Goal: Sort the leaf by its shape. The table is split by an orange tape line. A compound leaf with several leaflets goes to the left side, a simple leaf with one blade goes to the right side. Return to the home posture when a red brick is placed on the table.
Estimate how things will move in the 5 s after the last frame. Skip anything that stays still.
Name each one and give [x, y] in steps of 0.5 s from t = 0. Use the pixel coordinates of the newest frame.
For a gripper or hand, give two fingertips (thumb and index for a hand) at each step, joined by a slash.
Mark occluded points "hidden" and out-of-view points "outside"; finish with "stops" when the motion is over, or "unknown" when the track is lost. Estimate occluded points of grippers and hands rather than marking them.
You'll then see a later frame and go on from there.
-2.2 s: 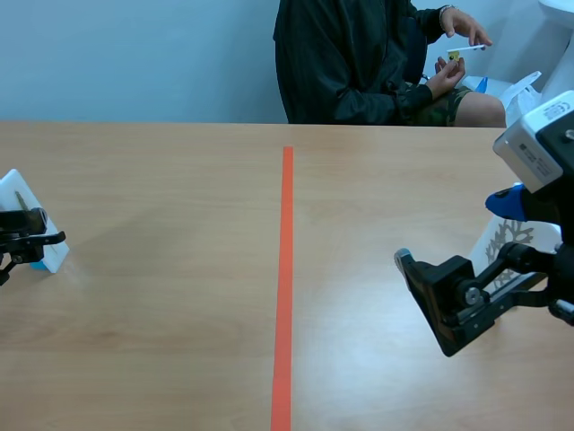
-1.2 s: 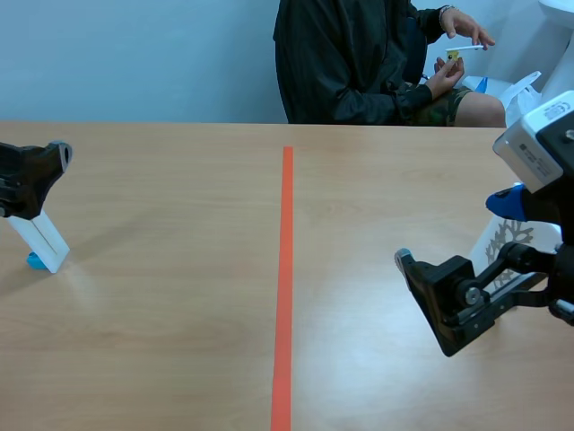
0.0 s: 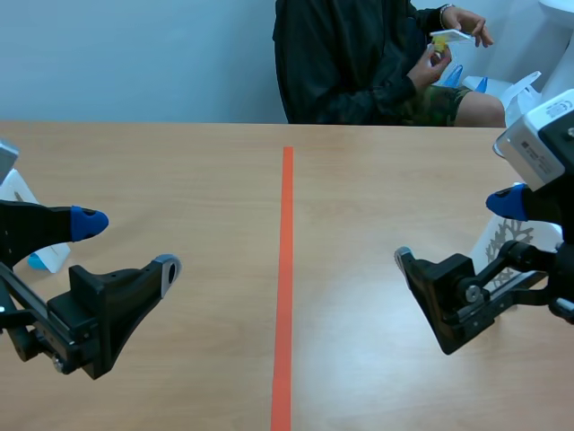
white card with round leaf: [449, 38] [318, 180] [281, 304] [281, 304] [281, 304] [281, 304] [281, 304] [281, 304] [281, 304] [281, 303] [279, 296]
hand on the left: [432, 48]/[446, 47] [303, 171]/[307, 203] [297, 282]/[257, 297] [333, 196]/[311, 209] [370, 110]/[366, 121] [434, 88]/[443, 97] [458, 80]/[474, 88] [451, 76]/[465, 84] [439, 70]/[452, 78] [431, 65]/[442, 73] [432, 69]/[444, 74]
hand on the right: [457, 28]/[475, 36] [456, 39]/[472, 56] [463, 45]/[474, 58] [471, 35]/[484, 40] [480, 26]/[495, 22] outside outside outside outside [449, 37]/[454, 42] [445, 43]/[448, 51]
robot's left gripper: [109, 226]/[172, 259] [111, 226]/[173, 259] [110, 226]/[173, 258] [111, 226]/[174, 260] [145, 267]/[204, 312] [184, 281]/[236, 319] [224, 278]/[269, 324] [246, 282]/[290, 325] [267, 272]/[312, 310] [287, 287]/[304, 302] [295, 294]/[296, 295]

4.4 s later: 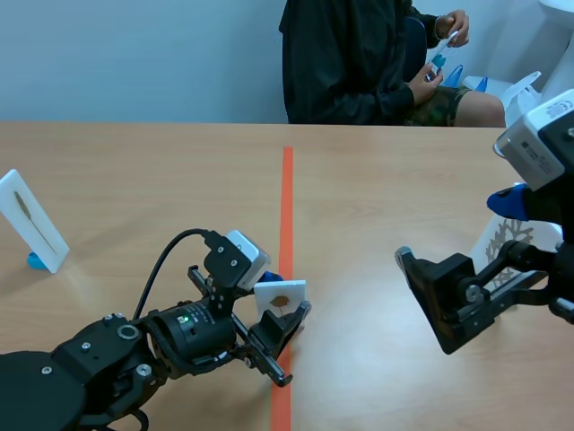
white card with round leaf: [281, 304] [282, 303] [268, 272] [119, 256] [54, 260] [38, 268] [41, 272] stops
white card with broad lobed leaf: [443, 51] [439, 58] [435, 59] [435, 58] [436, 58] [437, 59] [436, 59] [442, 61] [448, 63] [438, 55] [427, 47]
hand on the left: [430, 65]/[441, 73] [433, 68]/[444, 75] [430, 72]/[443, 74] [432, 70]/[444, 75] [433, 72]/[442, 75] [435, 72]/[441, 75] [435, 72]/[441, 75] [439, 74]/[444, 77] [440, 78]/[447, 77] [428, 69]/[440, 70] [416, 60]/[432, 64]
hand on the right: [450, 36]/[455, 40] [446, 42]/[449, 51] [439, 44]/[444, 52] [435, 37]/[436, 49] [434, 39]/[437, 52] [433, 42]/[433, 54] [434, 44]/[431, 56] [436, 43]/[433, 57] stops
robot's left gripper: [285, 285]/[306, 304] [294, 293]/[296, 296] [278, 259]/[278, 259] [126, 240]/[127, 240] [49, 236]/[50, 236] [43, 251]/[43, 251] [32, 261]/[47, 258] outside/[61, 238] [47, 207]/[117, 230] [149, 255]/[216, 298] [137, 252]/[209, 282]
robot's right gripper: [404, 252]/[490, 204] [404, 252]/[490, 204] [404, 252]/[490, 204] [404, 252]/[490, 204] [404, 252]/[490, 204] [404, 252]/[490, 204] [404, 252]/[490, 204] [404, 252]/[490, 204] [405, 251]/[491, 204] [404, 250]/[490, 204] [397, 238]/[484, 202]

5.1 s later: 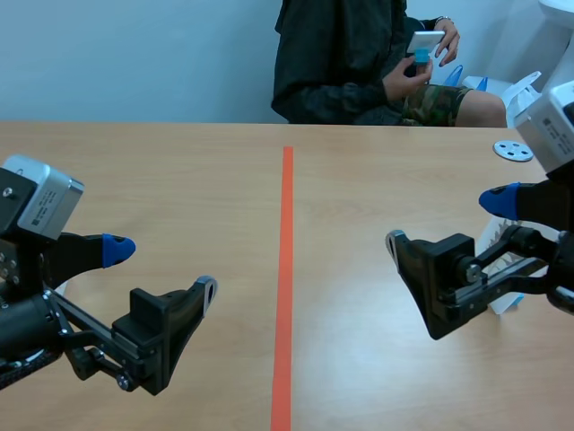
white card with broad lobed leaf: [425, 45] [338, 167] [295, 274] [286, 295] [286, 295] [286, 295] [286, 295] [273, 287] [240, 267] [208, 247] [164, 247]
red and green brick stack: hidden hidden hidden hidden hidden hidden hidden [446, 66] [437, 64] [427, 62] [422, 63]
hand on the left: [413, 58]/[430, 63] [334, 163]/[328, 183] [305, 255]/[268, 275] [354, 165]/[341, 179] [448, 72]/[457, 84] [465, 75]/[476, 90] [470, 75]/[479, 90] [464, 75]/[471, 89] [449, 70]/[455, 84] [433, 66]/[438, 78] [424, 64]/[429, 77]
hand on the right: [435, 39]/[437, 57] [436, 50]/[438, 68] [443, 58]/[444, 78] [432, 50]/[433, 71] [441, 60]/[448, 74] [475, 83]/[488, 91] outside [436, 66]/[448, 61] [426, 59]/[443, 59] [417, 52]/[439, 58] [411, 50]/[435, 59]
robot's left gripper: [138, 252]/[210, 280] [143, 250]/[215, 277] [143, 247]/[215, 274] [147, 248]/[219, 277] [157, 262]/[225, 301] [214, 291]/[269, 342] [239, 287]/[286, 334] [269, 276]/[314, 325] [285, 296]/[291, 303] [287, 273]/[287, 273] [124, 254]/[124, 254]

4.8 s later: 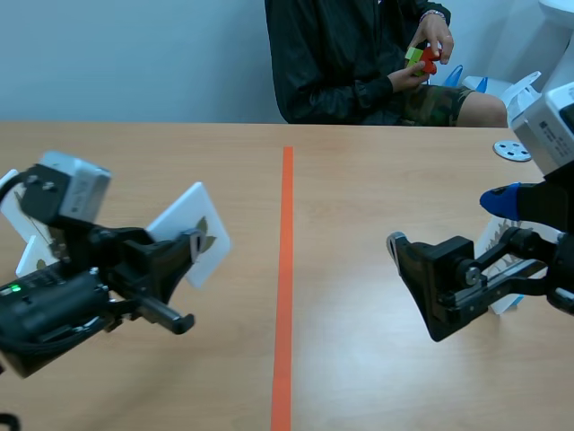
white card with broad lobed leaf: [188, 235] [127, 264] [65, 293] [28, 313] [29, 320] stops
red and green brick stack: [422, 61] [423, 65] [424, 69] [424, 72] [425, 72] [422, 66] [424, 66] [427, 56] [373, 106] [304, 171] [294, 218]
hand on the left: [424, 64]/[429, 75] [424, 63]/[429, 80] [423, 63]/[429, 85] [423, 63]/[429, 88] [423, 62]/[429, 88] [418, 55]/[429, 79] [418, 58]/[433, 80] [422, 54]/[437, 71] [364, 97]/[366, 121] [291, 153]/[277, 187] [314, 118]/[306, 149]
hand on the right: [412, 48]/[436, 57] [411, 52]/[433, 61] [410, 57]/[431, 66] [409, 57]/[434, 64] [407, 50]/[444, 50] [407, 54]/[432, 61] [409, 59]/[429, 64] [416, 48]/[444, 53] [420, 48]/[451, 61] [424, 51]/[456, 74] [433, 42]/[458, 65]
robot's left gripper: [197, 236]/[198, 237] [43, 247]/[44, 247] [33, 297]/[33, 297] [26, 321]/[26, 321] [12, 326]/[39, 318] outside/[43, 281] [11, 210]/[79, 232] [139, 225]/[205, 250] [153, 232]/[221, 256] stops

